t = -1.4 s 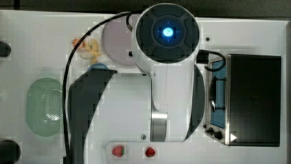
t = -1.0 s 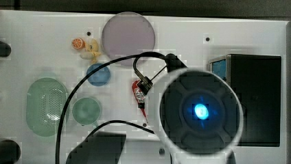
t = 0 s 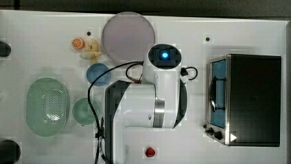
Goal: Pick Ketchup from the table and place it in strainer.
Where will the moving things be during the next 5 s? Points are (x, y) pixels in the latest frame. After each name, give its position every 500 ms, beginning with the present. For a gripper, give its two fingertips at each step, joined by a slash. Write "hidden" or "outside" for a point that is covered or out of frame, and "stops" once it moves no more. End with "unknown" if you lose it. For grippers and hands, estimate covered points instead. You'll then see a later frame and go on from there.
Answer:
red ketchup bottle: (143, 101) (143, 101) (143, 101) hidden hidden hidden hidden hidden (40, 108) hidden (52, 106)
gripper: (165, 107)/(142, 99) (160, 95)/(138, 94) (157, 93)/(138, 94) (155, 97)/(136, 99) (152, 99)/(139, 101) (155, 93)/(140, 95) (130, 84)/(111, 87) (74, 99)/(55, 101) (48, 104)/(31, 104) (59, 107)/(38, 104) (52, 107)/(27, 102)

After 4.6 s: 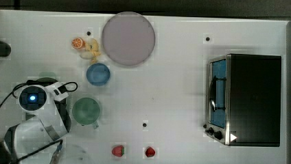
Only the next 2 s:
gripper: (59, 107)/(38, 103) (52, 109)/(25, 103) (61, 106)/(29, 92) (143, 89)/(121, 64) (191, 95)/(174, 68)

